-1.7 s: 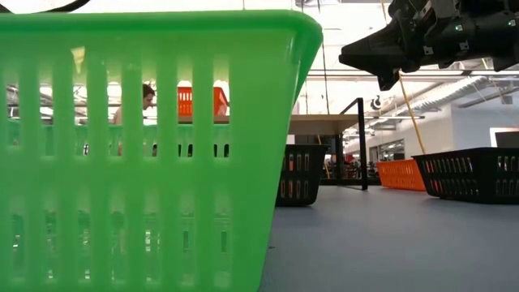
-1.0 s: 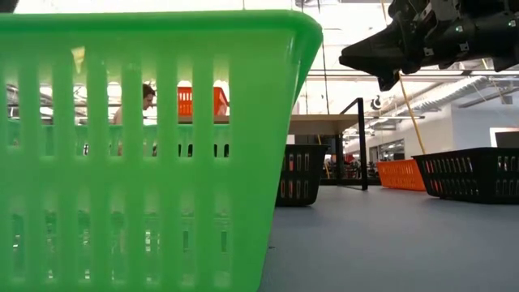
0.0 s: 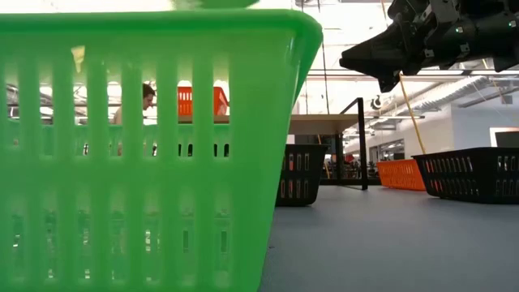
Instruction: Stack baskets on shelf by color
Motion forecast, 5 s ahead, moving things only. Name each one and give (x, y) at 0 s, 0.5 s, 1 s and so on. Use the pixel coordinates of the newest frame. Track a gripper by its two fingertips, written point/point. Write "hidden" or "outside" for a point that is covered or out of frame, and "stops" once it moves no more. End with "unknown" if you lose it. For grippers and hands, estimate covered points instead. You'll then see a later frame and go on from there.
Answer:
green slotted basket: (214, 4) (263, 24) (311, 45) (328, 80) (328, 80) (324, 85) (322, 86) (319, 87) (315, 88) (320, 98) (321, 100)
robot's left gripper: outside outside (329, 28)/(329, 28) (341, 63)/(342, 63) (341, 65)/(341, 65) (336, 72)/(336, 72) (334, 74)/(335, 74) (331, 78)/(331, 78) (328, 80)/(329, 80) (324, 80)/(327, 80) (324, 80)/(327, 80)
robot's right gripper: (349, 54)/(347, 60) (349, 57)/(347, 62) (348, 65)/(347, 70) stops

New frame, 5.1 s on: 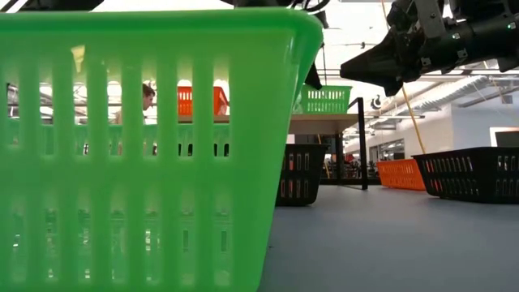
robot's left gripper: (322, 80)/(325, 80) (319, 56)/(322, 57) (318, 58)/(320, 58) (318, 58)/(320, 59) (318, 58)/(321, 58) (330, 49)/(332, 48) (295, 35)/(297, 32) (260, 50)/(261, 46) (246, 60)/(247, 55) (247, 55)/(248, 50) (248, 55)/(248, 50)
robot's right gripper: (348, 66)/(347, 71) (348, 66)/(347, 71) (348, 66)/(347, 71) (348, 66)/(347, 71) (348, 66)/(347, 71) (348, 69)/(347, 73) (350, 69)/(349, 74) (351, 54)/(348, 57) (353, 39)/(349, 43) stops

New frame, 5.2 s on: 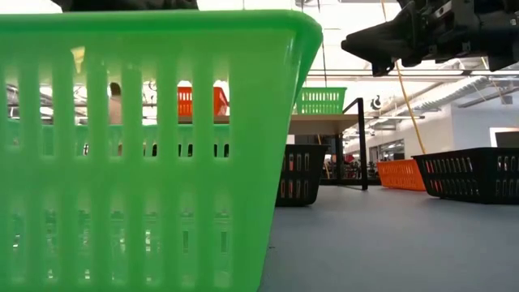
orange slotted basket: (258, 169) (258, 169) (258, 169) (258, 169) (258, 169) (258, 169) (258, 169) (258, 169) (258, 169) (258, 169) (256, 154)
robot's left gripper: (248, 55)/(248, 50) (252, 60)/(254, 58) (250, 77)/(251, 75) (262, 81)/(263, 80) (261, 83)/(264, 81) (248, 106)/(250, 105) (216, 148)/(212, 151) (217, 142)/(212, 148) (225, 143)/(216, 151) (232, 159)/(217, 172) (226, 162)/(225, 163)
robot's right gripper: (353, 38)/(349, 43) (338, 74)/(337, 77) (364, 117)/(366, 122) (396, 134)/(399, 136) (425, 151)/(427, 149) (403, 124)/(407, 126) (388, 102)/(390, 109) (401, 109)/(402, 116) stops

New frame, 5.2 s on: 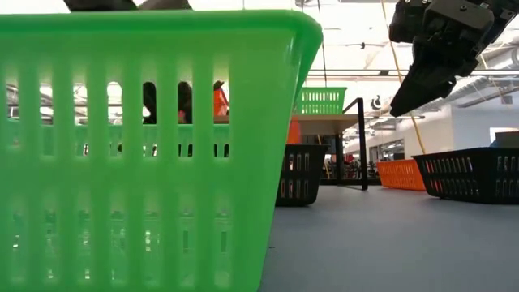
orange slotted basket: (255, 144) (229, 62) (213, 32) (204, 53) (200, 74) (199, 86) (199, 99) stops
robot's left gripper: (225, 152)/(222, 155) (207, 79)/(207, 79) (208, 12)/(207, 13) (201, 43)/(201, 43) (205, 52)/(205, 52) (209, 64)/(208, 64) (209, 67)/(209, 68) (210, 67)/(210, 67) (211, 65)/(211, 65) (206, 46)/(205, 45) (213, 36)/(211, 33)
robot's right gripper: (396, 104)/(396, 111) (394, 99)/(393, 108) (394, 99)/(393, 107) (394, 99)/(393, 107) (392, 97)/(391, 106) (392, 97)/(391, 106) (393, 98)/(391, 106) (393, 98)/(391, 106) (393, 98)/(391, 106) (386, 76)/(384, 89) (417, 104)/(410, 119)

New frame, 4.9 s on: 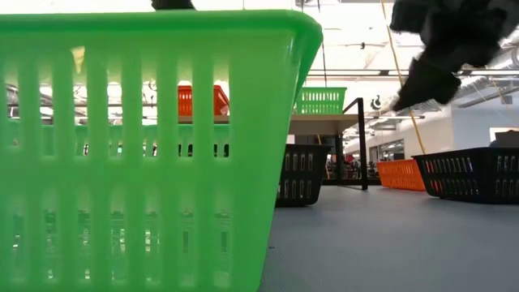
black slotted basket: (268, 175) (268, 175) (268, 175) (268, 175) (261, 163) (251, 100) (250, 28) (256, 37) (258, 60) (255, 86) (255, 98)
robot's left gripper: (216, 26)/(215, 23) (197, 70)/(194, 68) (185, 76)/(180, 76) (210, 106)/(201, 108) (208, 140)/(181, 154) (197, 156)/(196, 157) outside (272, 5)/(272, 5) (274, 57)/(274, 57) (264, 73)/(265, 73) (261, 74)/(264, 74)
robot's right gripper: (403, 87)/(399, 103) (416, 95)/(399, 111) (397, 96)/(383, 109) (385, 99)/(375, 111) (382, 100)/(373, 112) (382, 100)/(373, 112) (377, 99)/(369, 111) (376, 104)/(368, 114) (391, 129)/(381, 136) (391, 134)/(382, 140) (391, 134)/(382, 140)

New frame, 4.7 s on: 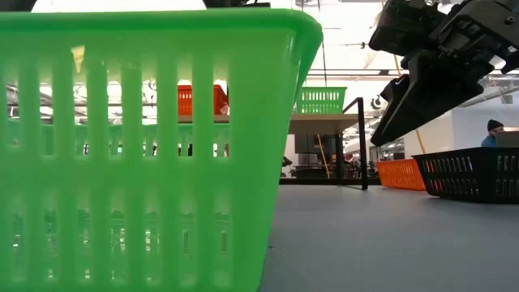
green slotted basket: (144, 152) (144, 152) (144, 152) (144, 152) (145, 149) (148, 132) (187, 76) (266, 6) (305, 11) (309, 36) (314, 67)
robot's left gripper: (263, 74)/(264, 74) (260, 66)/(264, 65) (250, 26)/(253, 18) (184, 53)/(156, 45) (99, 50)/(35, 52) (81, 101)/(13, 114) (65, 136)/(42, 142) outside outside (315, 23)/(315, 23) (318, 62)/(319, 61)
robot's right gripper: (391, 134)/(382, 140) (391, 134)/(381, 139) (401, 96)/(393, 103) (407, 106)/(399, 112) (396, 101)/(387, 110) (396, 92)/(383, 99) (396, 85)/(383, 94) (385, 84)/(376, 93) (372, 69)/(367, 81) (383, 103)/(378, 111) (385, 102)/(379, 112)

